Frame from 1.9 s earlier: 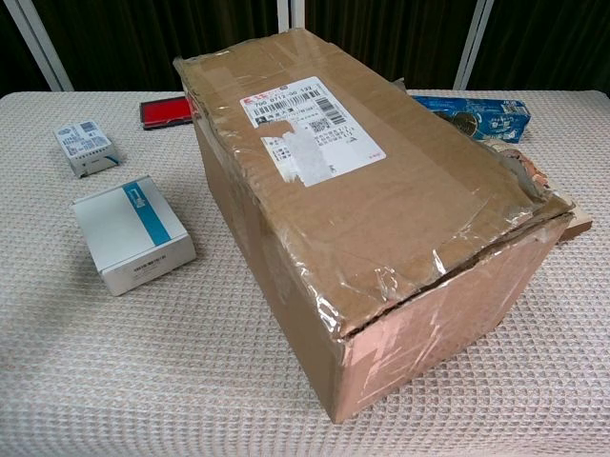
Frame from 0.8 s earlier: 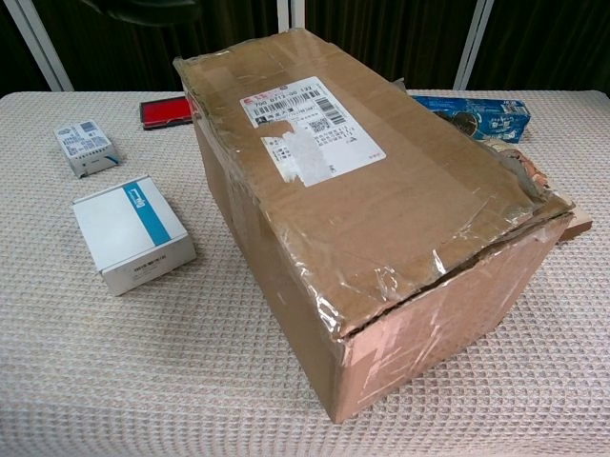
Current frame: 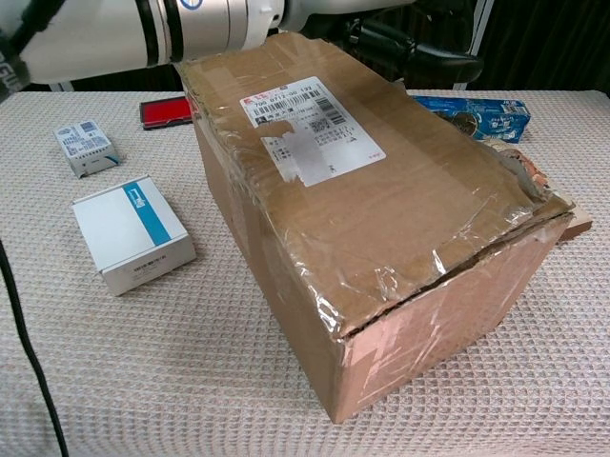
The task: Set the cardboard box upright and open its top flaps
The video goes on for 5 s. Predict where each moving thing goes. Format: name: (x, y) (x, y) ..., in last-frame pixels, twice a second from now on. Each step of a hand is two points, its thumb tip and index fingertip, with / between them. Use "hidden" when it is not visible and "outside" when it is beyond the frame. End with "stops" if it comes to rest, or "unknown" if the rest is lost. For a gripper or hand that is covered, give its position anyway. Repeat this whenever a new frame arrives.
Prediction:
brown cardboard box: (362, 209) (362, 209) (361, 203) (348, 182) (291, 166) (276, 192) (267, 208) (267, 208) (267, 208) (269, 204) (274, 195)
left robot hand: (478, 68)/(454, 49) (462, 88)/(416, 65) (435, 62)/(385, 43) (389, 1)/(343, 0) outside outside outside outside outside outside outside
right robot hand: outside outside outside outside outside outside (418, 34)/(348, 36) (335, 89)/(284, 102) (285, 136)/(261, 154) (300, 118)/(288, 136) (350, 36)/(335, 53)

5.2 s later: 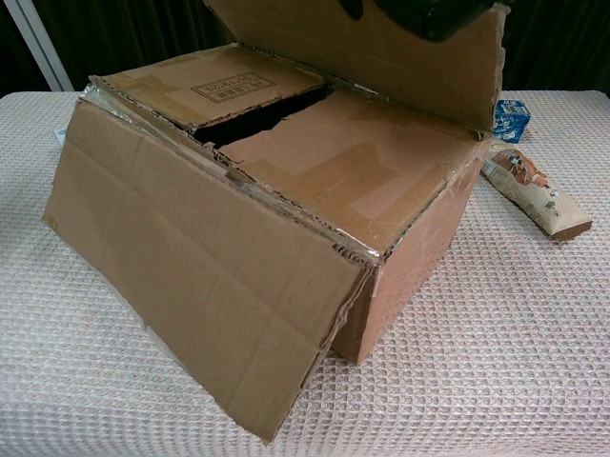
brown cardboard box: (276, 190) (279, 189) (271, 203) (269, 208) (269, 208) (269, 208) (271, 205) (278, 202) (281, 209) (281, 217) (281, 217)
right robot hand: (374, 0)/(356, 15) outside outside (448, 2)/(419, 0) (361, 25)/(322, 35) (314, 37)/(290, 59) (306, 42)/(301, 70) outside outside outside outside

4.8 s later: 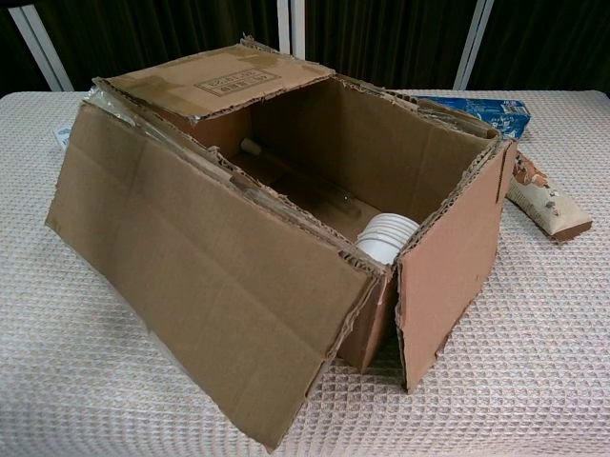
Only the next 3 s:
brown cardboard box: (281, 217) (281, 217) (281, 217) (274, 213) (258, 203) (255, 195) (254, 194)
left robot hand: outside (279, 46)/(291, 0) (354, 60)/(351, 0) (260, 117)/(307, 36) (218, 80)/(276, 21) outside outside

